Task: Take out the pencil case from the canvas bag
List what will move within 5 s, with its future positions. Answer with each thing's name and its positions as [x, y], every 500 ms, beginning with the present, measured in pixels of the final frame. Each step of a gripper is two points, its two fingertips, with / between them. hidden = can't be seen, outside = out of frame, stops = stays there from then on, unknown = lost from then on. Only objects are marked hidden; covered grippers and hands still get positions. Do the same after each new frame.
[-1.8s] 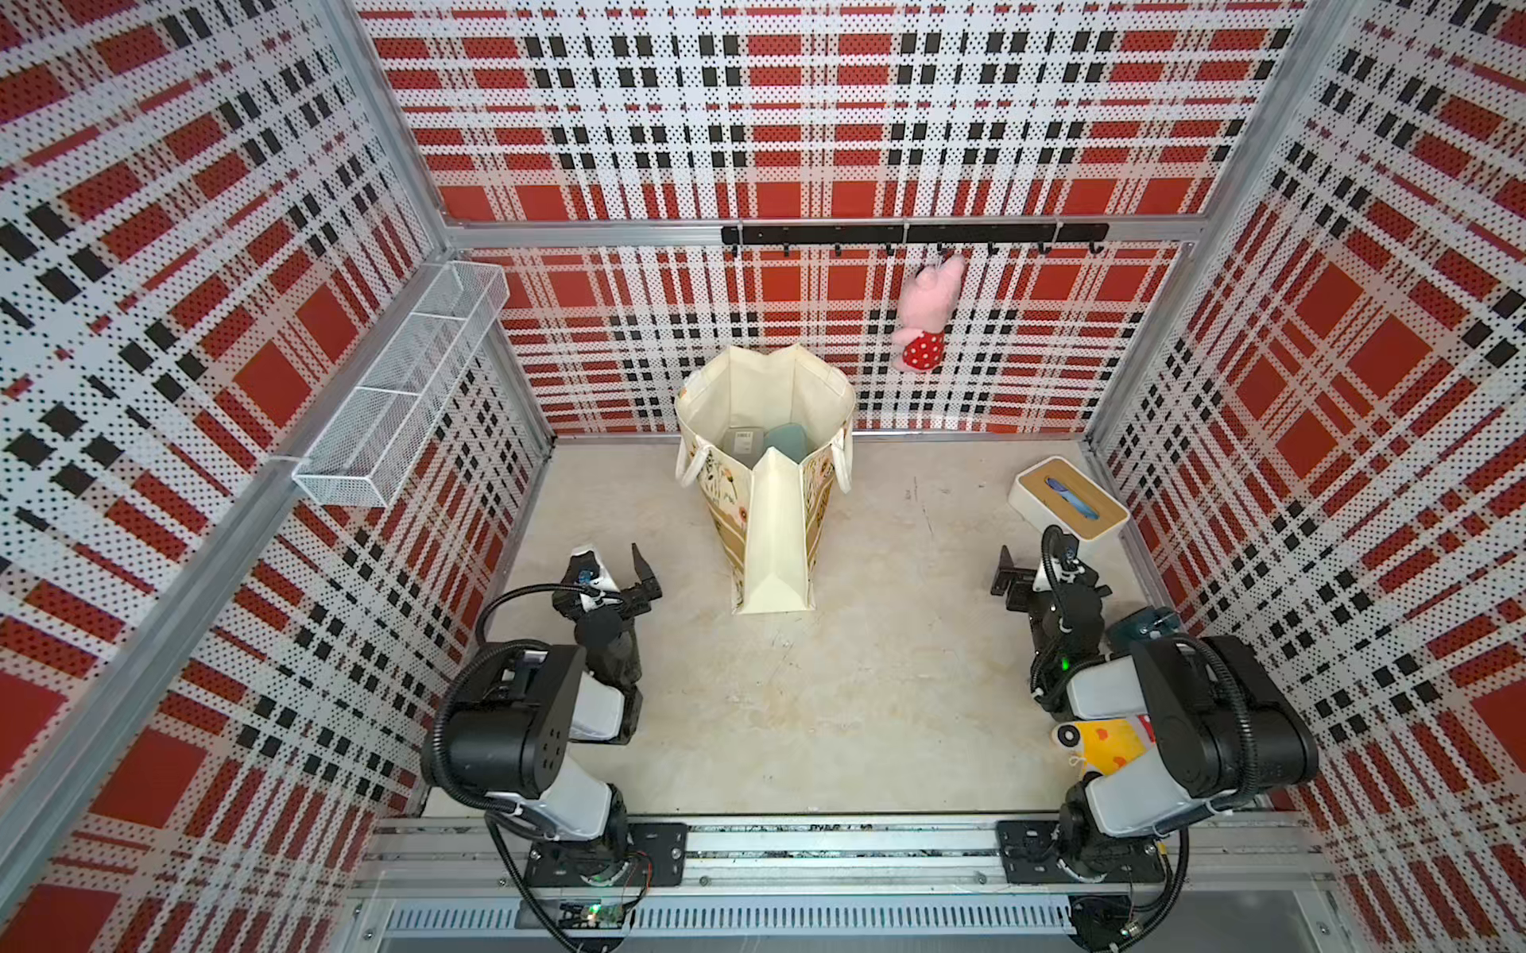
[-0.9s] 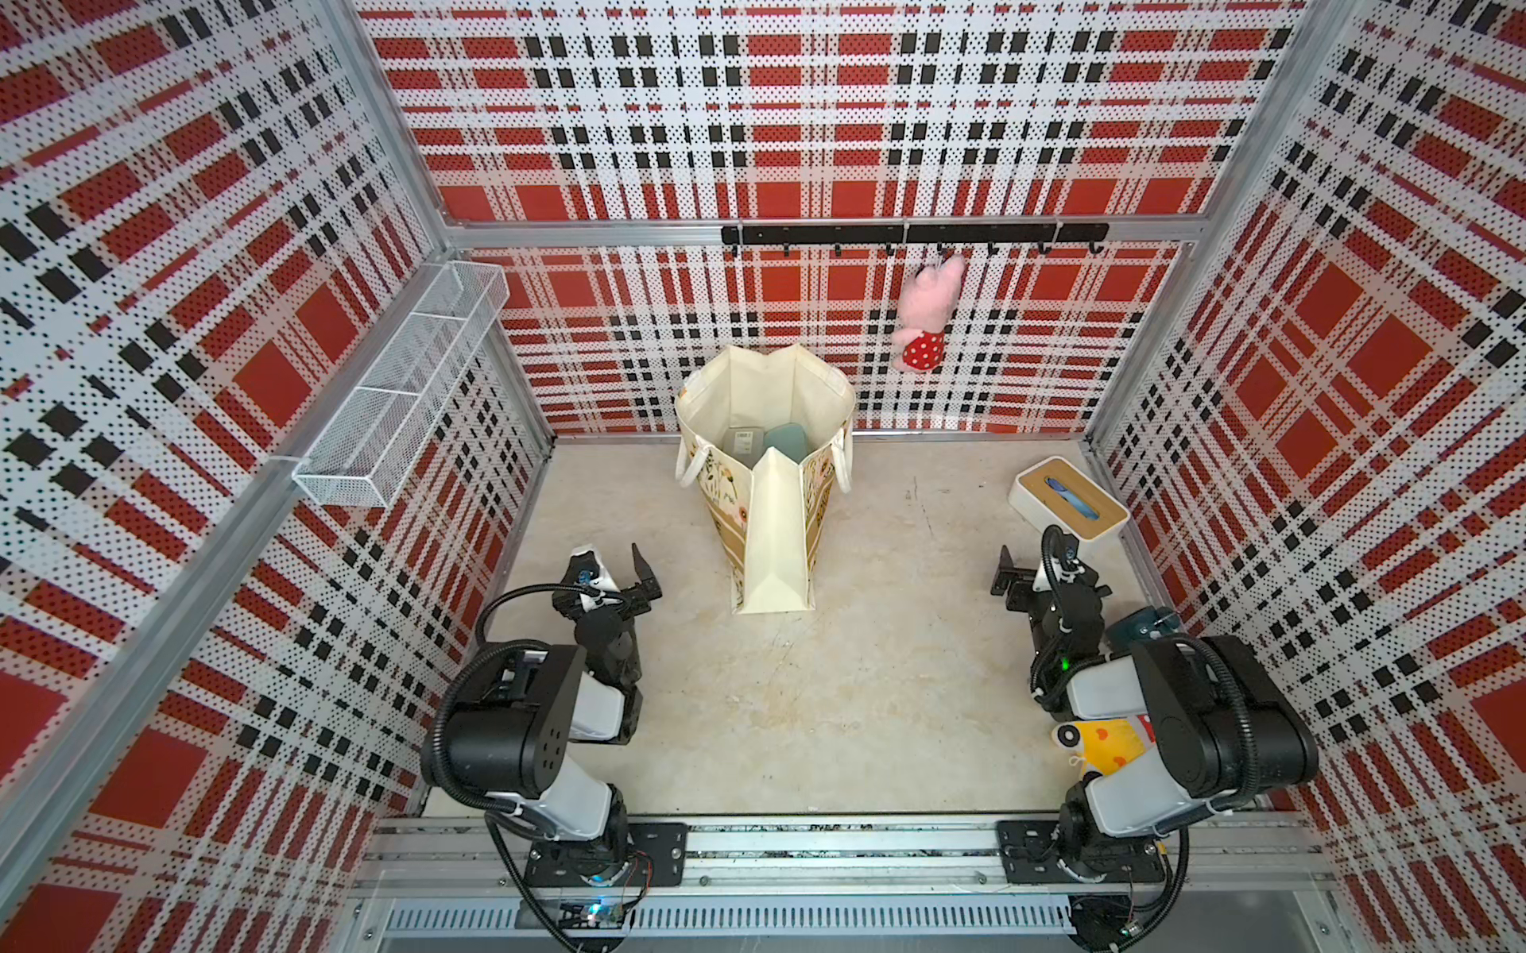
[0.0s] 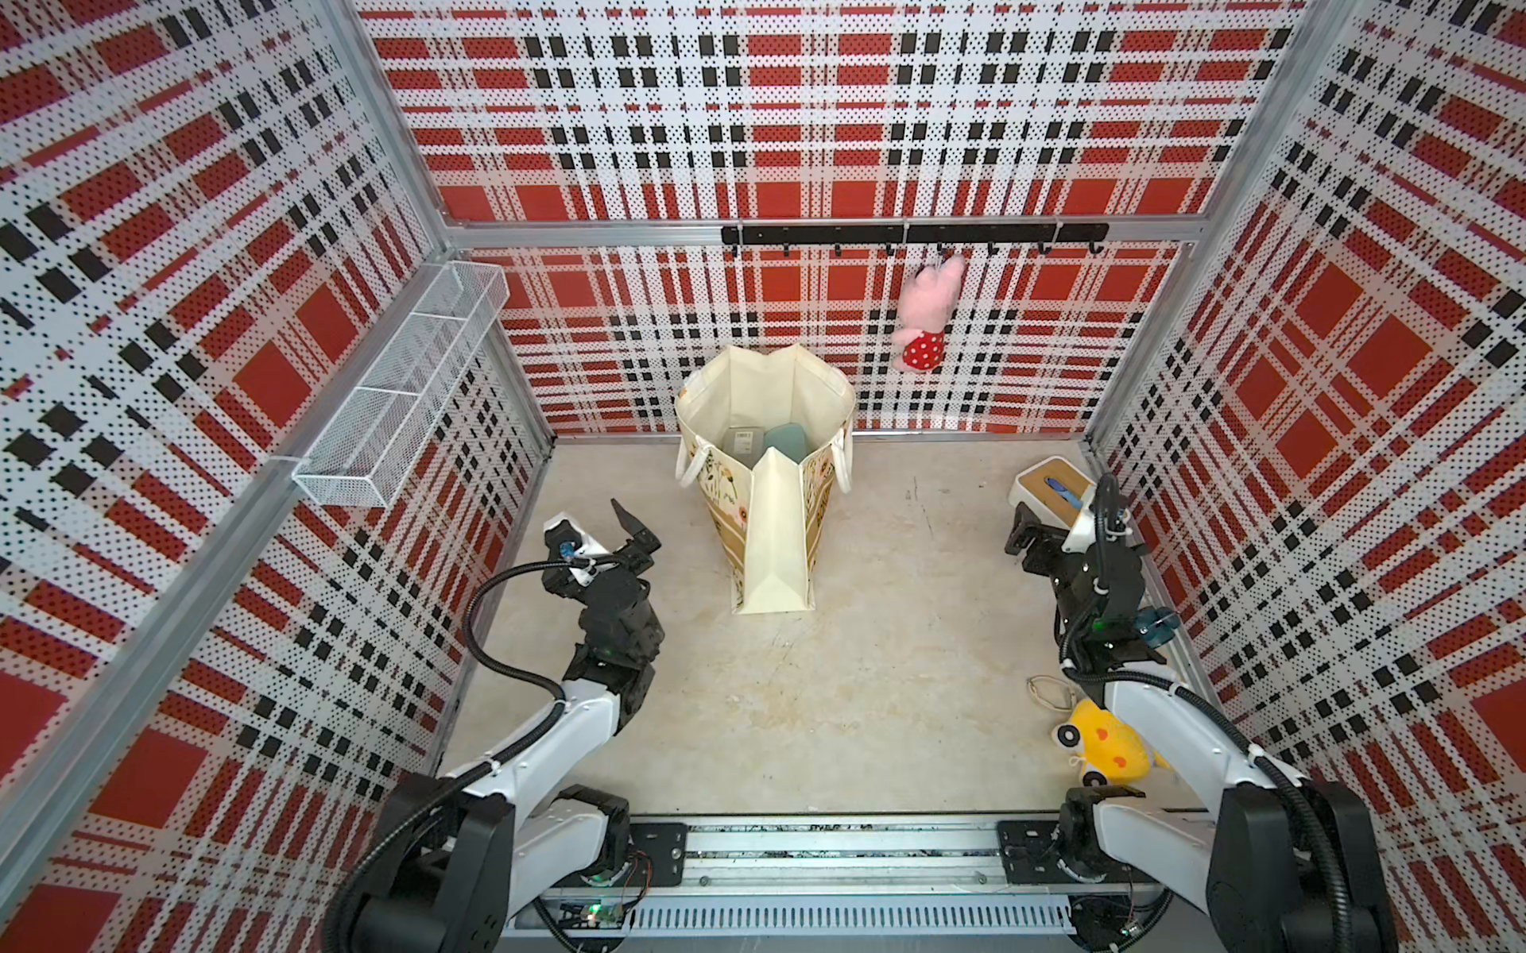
robot's left gripper: [556, 543]/[614, 506] [580, 495]/[635, 462] [617, 406]/[671, 377] [663, 402]/[712, 378] [637, 395]/[679, 374] [653, 401]/[692, 385] [652, 404]/[703, 385] [659, 416]/[690, 405] [686, 407]/[687, 407] stops
robot's right gripper: [1020, 508]/[1080, 522] [999, 502]/[1048, 522] [897, 465]/[944, 473] [883, 450]/[936, 461] [884, 456]/[935, 467] [881, 462]/[933, 473] [877, 463]/[928, 473] [877, 465]/[926, 474] [850, 405]/[897, 419] [833, 385]/[865, 399] [843, 400]/[845, 401]

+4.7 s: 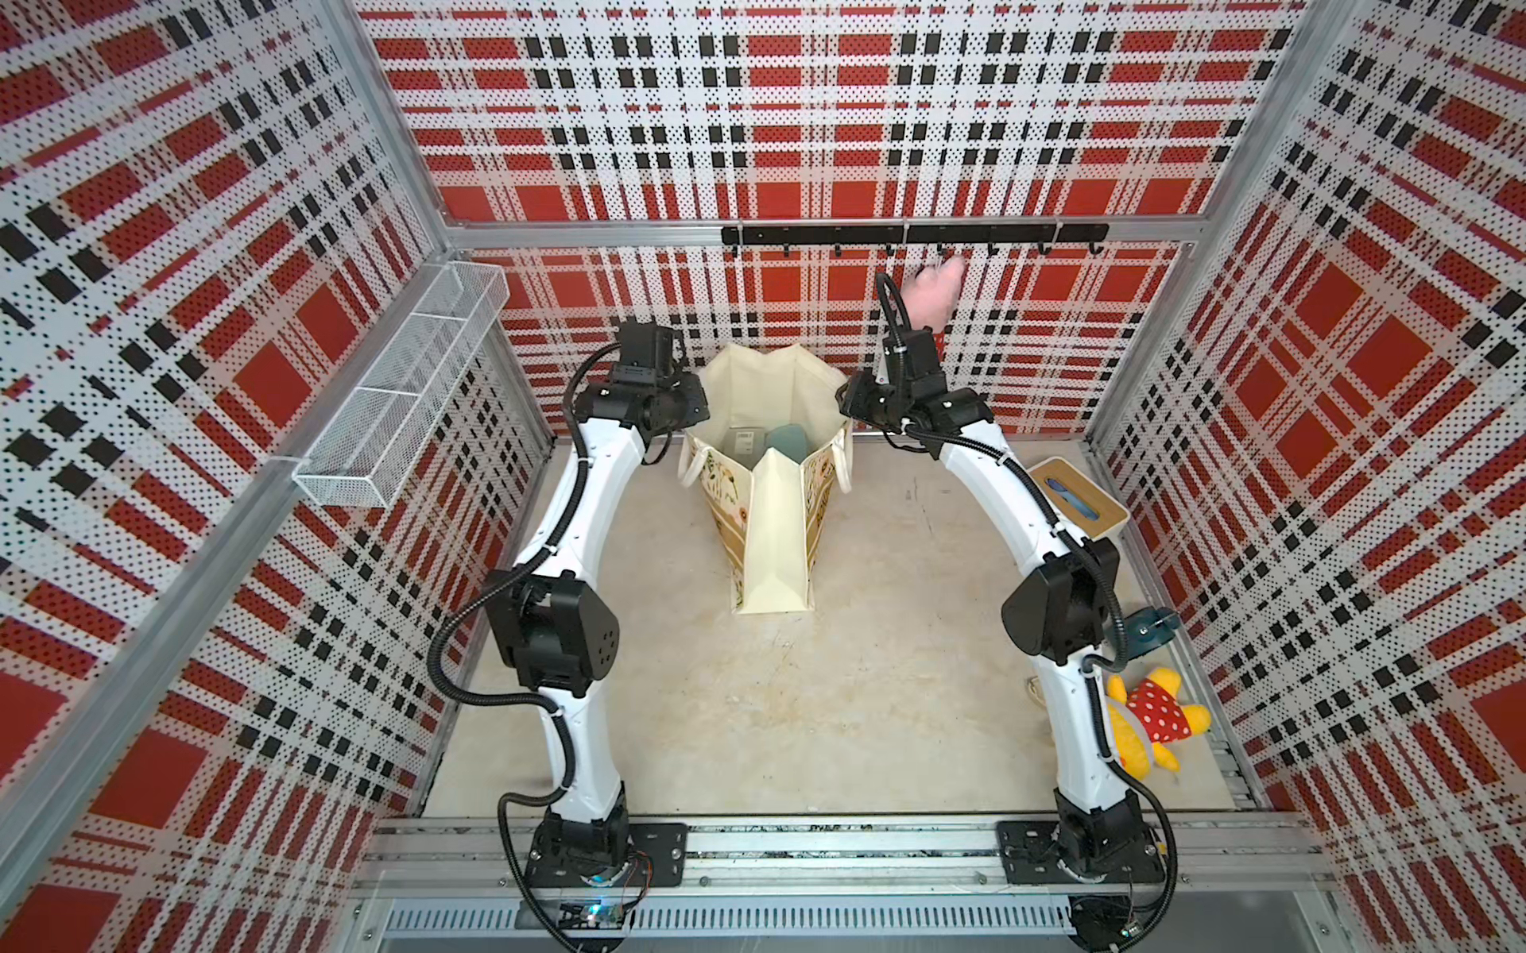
cream canvas bag: [765, 469] [731, 481] [696, 493] [703, 488] [712, 497] [717, 511] [727, 531] stops
clear plastic pencil case: [746, 450] [724, 460] [703, 470] [706, 474] [714, 478] [720, 491] [725, 507] [729, 509] [732, 505] stops
teal pencil case: [789, 448] [761, 475] [734, 502] [732, 507] [741, 518] [744, 534] [746, 550] [750, 552] [754, 548] stops
robot's left gripper: [692, 406]/[694, 406] [669, 409]/[670, 408] [642, 390]/[643, 390] [665, 375]/[667, 375] [685, 380]/[687, 380] [709, 393]/[711, 393] [719, 405]/[721, 405] [727, 408]/[729, 408] stops
robot's right gripper: [835, 393]/[857, 403] [845, 407]/[846, 408] [791, 490]/[793, 490] [784, 521]/[800, 525] [795, 479]/[823, 477] [743, 534]/[766, 529] [756, 545]/[781, 543] [748, 544]/[790, 551] [745, 545]/[791, 572] [743, 513]/[778, 548] [752, 524]/[769, 543]

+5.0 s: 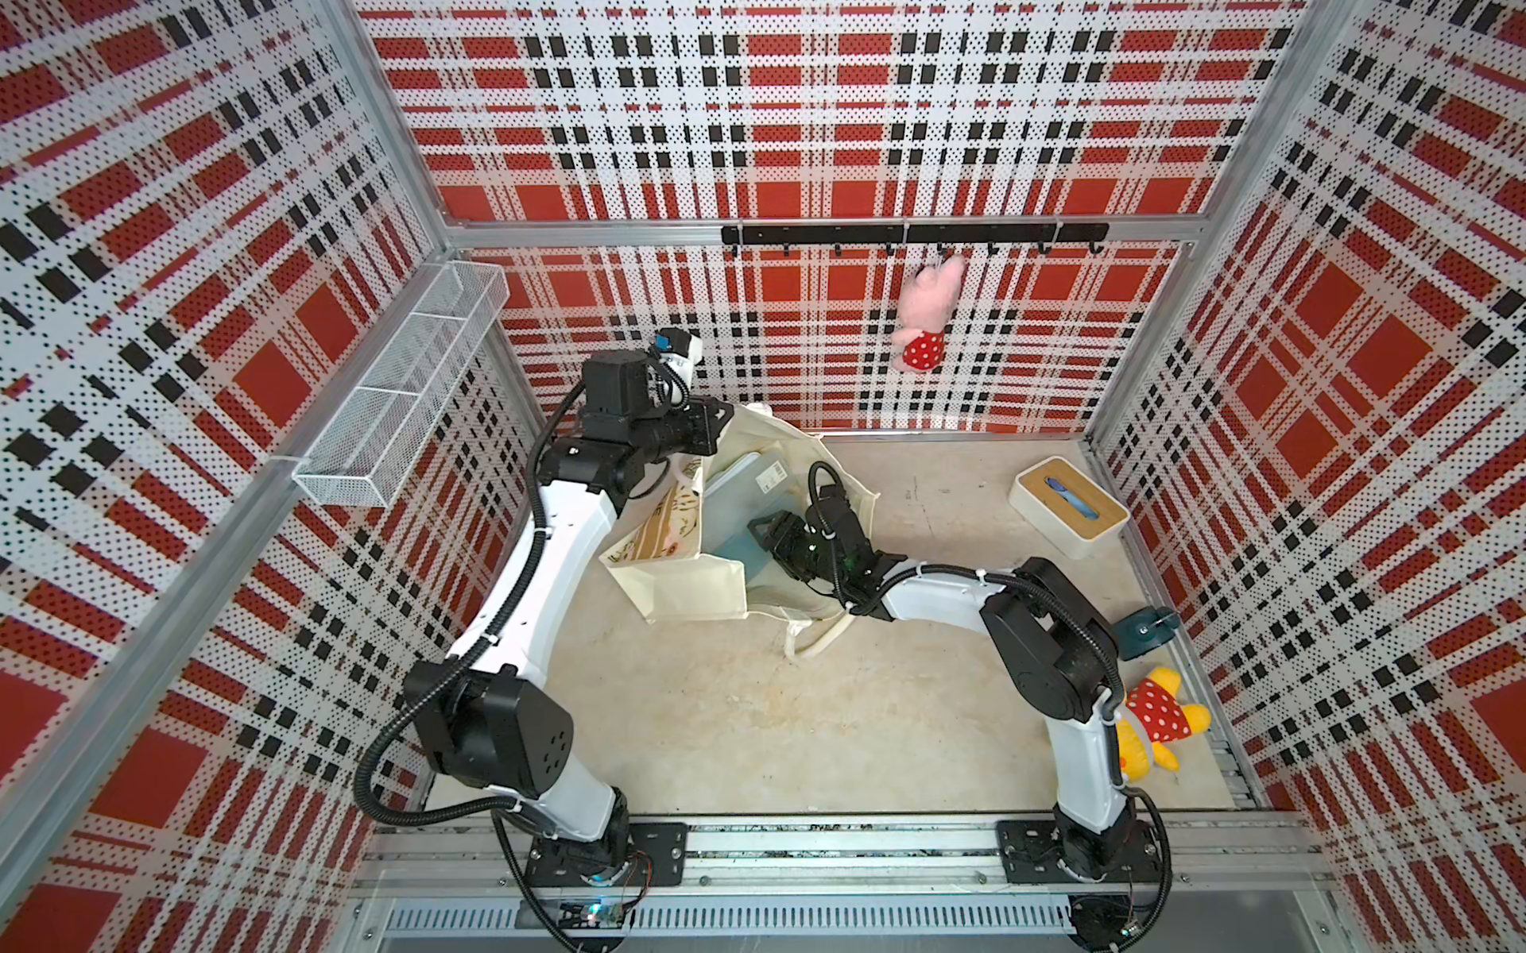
cream canvas bag: [739, 529] [742, 536] [746, 544] [750, 549] [755, 550] [758, 554] [758, 555] stops
robot's left gripper: [732, 410]/[734, 411] [739, 418]/[741, 419] [746, 427]/[747, 428] [751, 434]/[752, 435] [754, 435]/[755, 436] [764, 440]/[765, 441] [765, 443]/[766, 443] [764, 442]/[765, 443] [765, 437]/[766, 437] [766, 436]/[768, 437] [778, 446]/[779, 446]
robot's right gripper: [752, 524]/[769, 543] [766, 531]/[800, 556] [753, 555]/[807, 555] [758, 560]/[804, 568] [752, 525]/[779, 551] [735, 494]/[757, 527] [734, 498]/[757, 530] [738, 505]/[757, 527] [747, 508]/[769, 521] [736, 485]/[769, 517] [741, 492]/[773, 529]

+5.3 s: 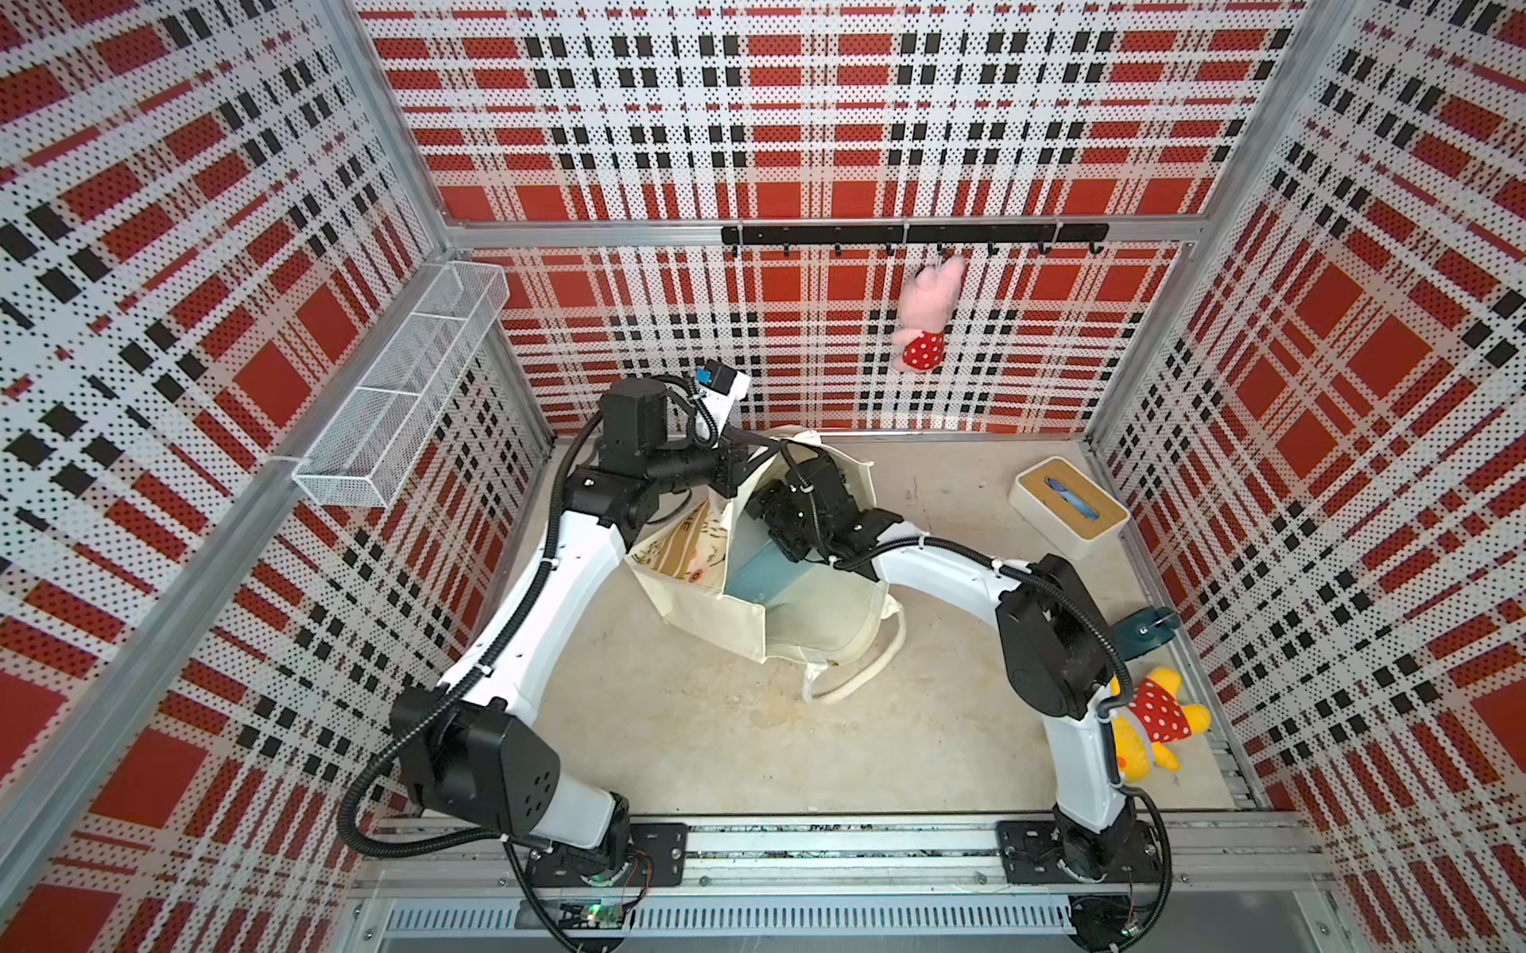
cream canvas bag: [768, 562] [768, 562] [776, 554] [771, 545] [759, 531] [749, 520] stops
clear plastic pencil case: [761, 519] [758, 522] [766, 516] [795, 496] [860, 475] [938, 479] [964, 496] [966, 506] stops
teal pencil case: [775, 565] [775, 567] [785, 569] [781, 561] [774, 546] stops
robot's left gripper: [778, 446]/[779, 447] [772, 441]/[773, 441] [760, 429]/[761, 429] [746, 420]/[747, 421] [722, 409]/[723, 409] [711, 402]/[712, 402] [715, 400]/[716, 400] [718, 397]/[720, 397] [724, 396]/[726, 396] stops
robot's right gripper: [746, 500]/[772, 530] [749, 503]/[773, 527] [747, 496]/[775, 503] [761, 488]/[791, 482] [836, 470]/[875, 463] [935, 452]/[981, 458] [945, 493]/[985, 500] [941, 493]/[978, 494] [943, 497]/[986, 497] [942, 490]/[989, 492] [939, 454]/[982, 464]

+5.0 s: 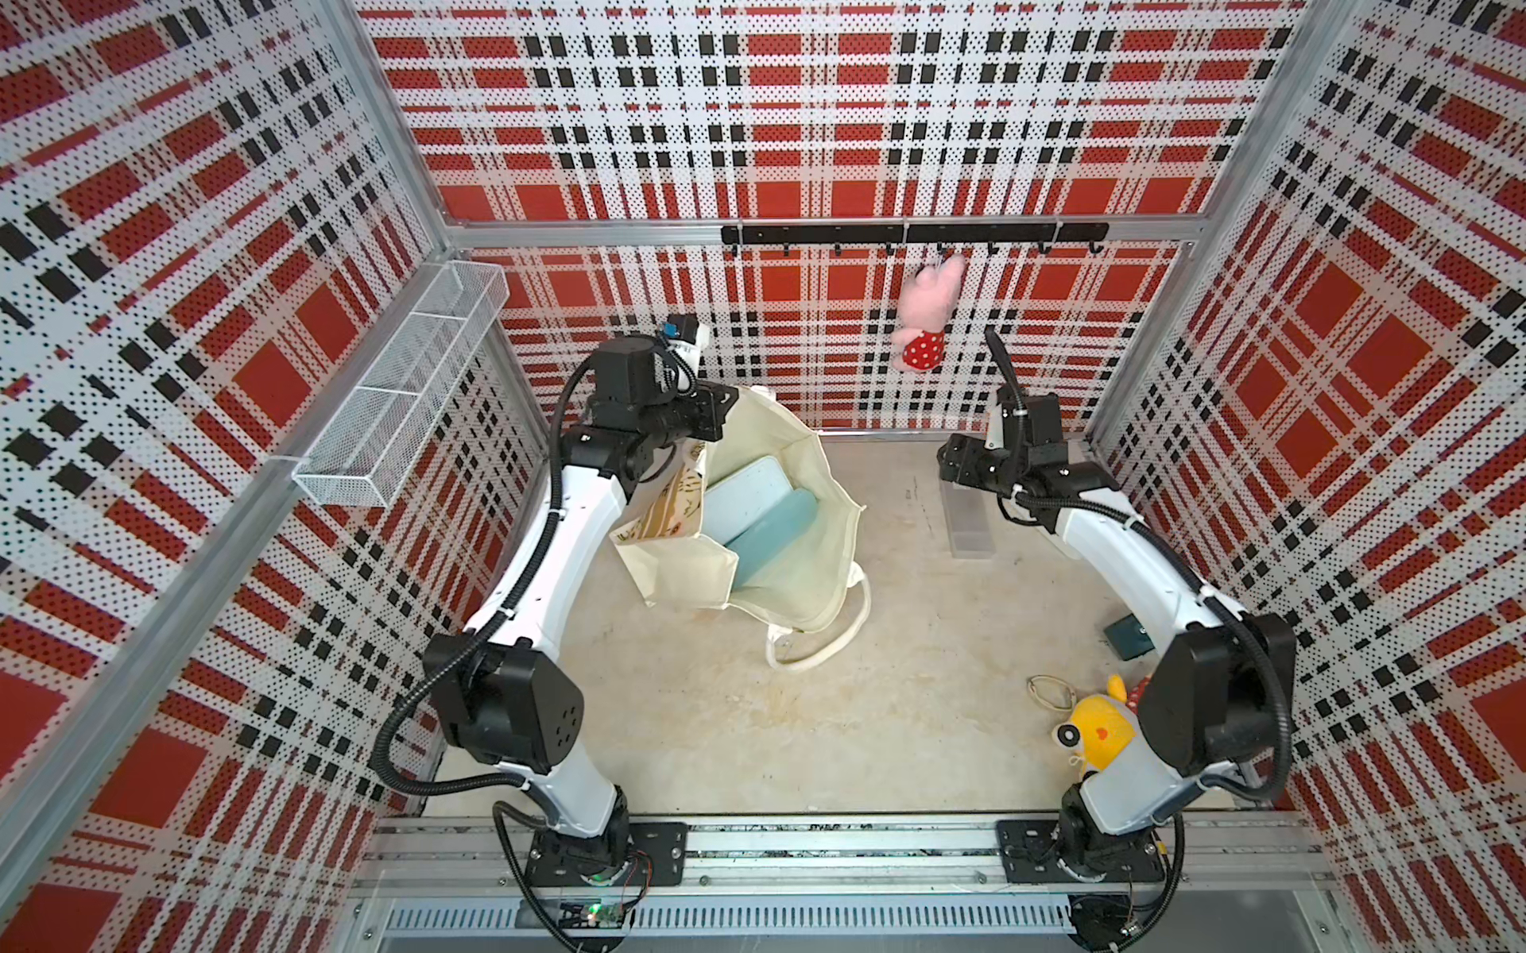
cream canvas bag: [746, 517] [751, 514] [754, 513] [754, 516] [762, 522] [772, 527] [772, 524] [774, 521] [787, 517] stops
teal pencil case: [770, 536] [775, 532] [777, 529] [778, 530] [783, 534] [788, 538] [791, 537] [798, 533] [811, 524] [808, 512] [804, 499]
pale blue pencil case: [744, 500] [748, 496] [752, 493] [754, 494] [760, 499] stops
robot's left gripper: [735, 394]/[736, 394] [740, 386]/[741, 386] [745, 387]/[746, 387] [751, 389]/[752, 389] [761, 394]/[762, 394] [770, 397]/[771, 397] [769, 397]/[771, 397] [771, 398]/[773, 398] [770, 397]/[771, 397] [763, 395]/[764, 395] [757, 393]/[758, 394]
robot's right gripper: [939, 454]/[982, 464] [863, 484]/[894, 486] [777, 521]/[799, 514] [758, 546]/[788, 543] [746, 504]/[795, 519] [767, 508]/[813, 537] [783, 524]/[818, 547] [800, 538]/[820, 551] [805, 526]/[815, 533] [800, 508]/[810, 511] [798, 495]/[809, 495]

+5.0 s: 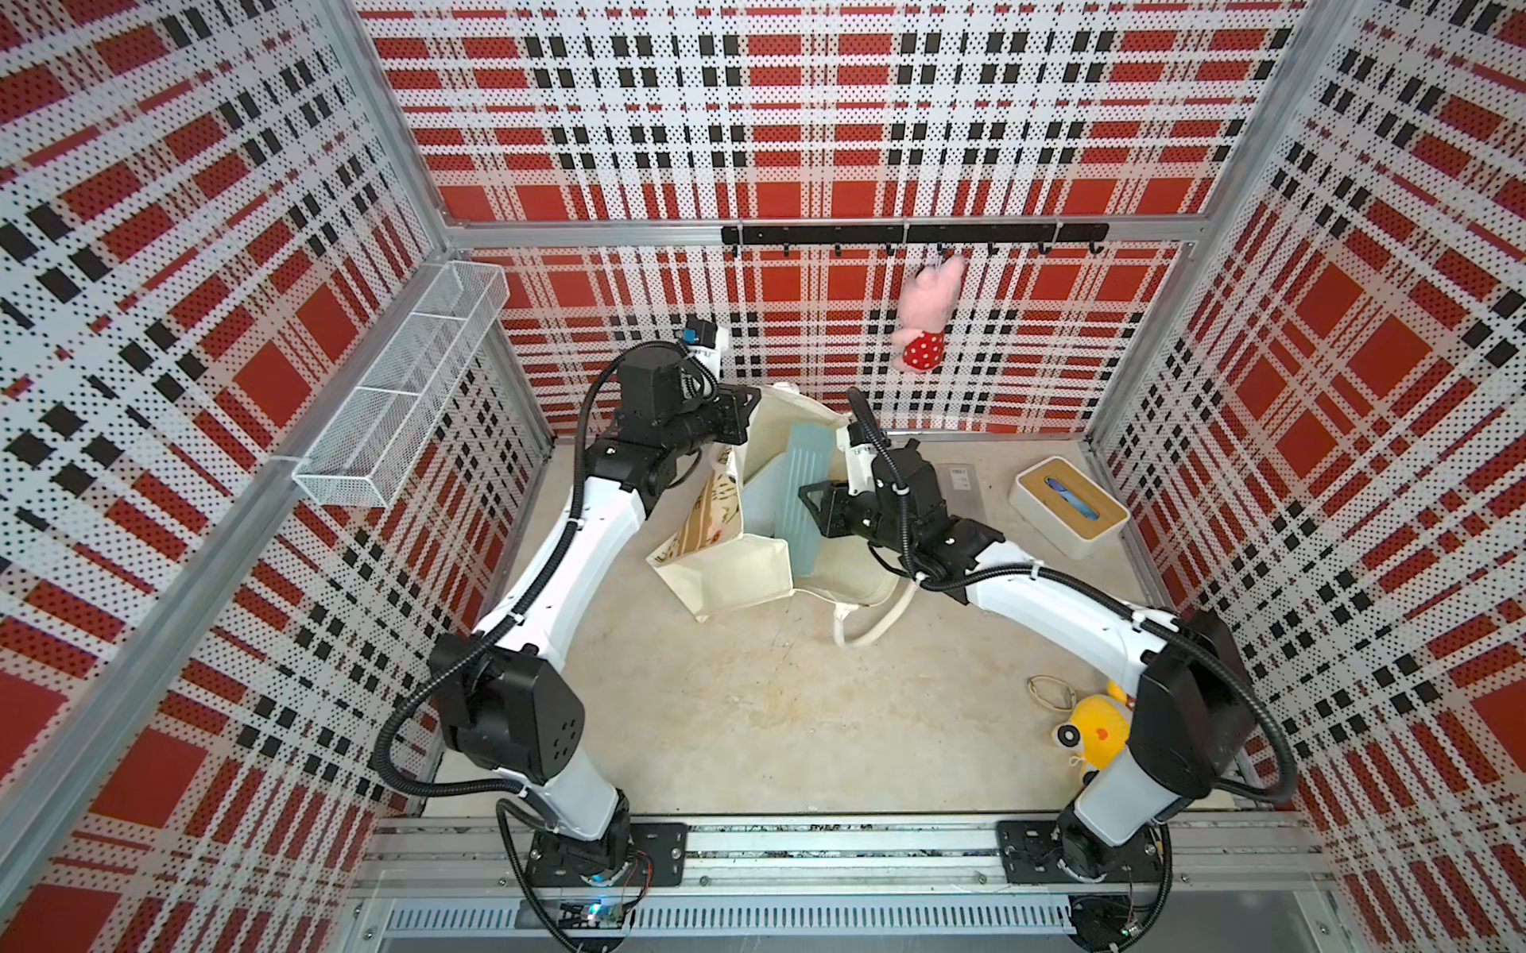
cream canvas bag: [785, 510] [761, 499] [746, 494] [740, 497] [733, 497] stops
teal pencil case: [804, 498] [892, 468] [937, 469] [932, 503] [928, 521] [928, 514] [933, 509] [933, 508] [920, 510] stops
pale blue pencil case: [770, 500] [745, 489] [730, 485] [725, 487] stops
robot's left gripper: [756, 393]/[758, 393] [735, 385]/[736, 385] [686, 363]/[688, 363] [686, 368]/[687, 368] [692, 376]/[694, 376] stops
robot's right gripper: [801, 492]/[811, 492] [877, 457]/[887, 456] [950, 469]/[962, 470] [924, 511]/[935, 512] [925, 511]/[937, 511] [916, 504]/[927, 504] [930, 500]/[942, 500] [921, 497]/[943, 498] [904, 505]/[928, 507] [884, 511]/[921, 511] [892, 523]/[929, 522]

